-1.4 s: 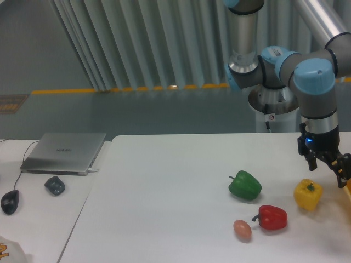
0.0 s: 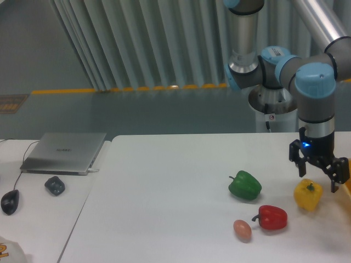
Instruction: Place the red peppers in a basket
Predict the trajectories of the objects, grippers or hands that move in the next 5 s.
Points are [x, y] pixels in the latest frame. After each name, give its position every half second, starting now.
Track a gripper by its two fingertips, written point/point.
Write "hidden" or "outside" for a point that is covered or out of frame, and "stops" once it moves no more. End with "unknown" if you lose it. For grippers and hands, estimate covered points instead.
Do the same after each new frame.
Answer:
red bell pepper: [272, 218] [272, 218] [272, 218] [272, 218] [272, 218] [272, 217] [271, 217] [271, 217] [272, 214] [296, 199] [325, 189]
gripper: [334, 189]/[303, 176] [316, 205]/[286, 192] [287, 214]/[271, 193] [282, 216]/[271, 193] [279, 220]/[267, 197] [278, 221]/[266, 198] [280, 227]/[267, 204] [280, 227]/[269, 205] [277, 216]/[273, 211] [295, 198]/[290, 193] [335, 190]/[325, 184]

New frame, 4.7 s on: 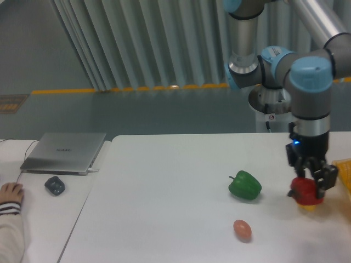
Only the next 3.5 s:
red bell pepper: [307, 192] [339, 186] hidden hidden hidden hidden hidden hidden
gripper: [312, 193]/[305, 188] [350, 187]/[340, 182] outside outside outside outside outside/[348, 176] [324, 191]/[301, 171]

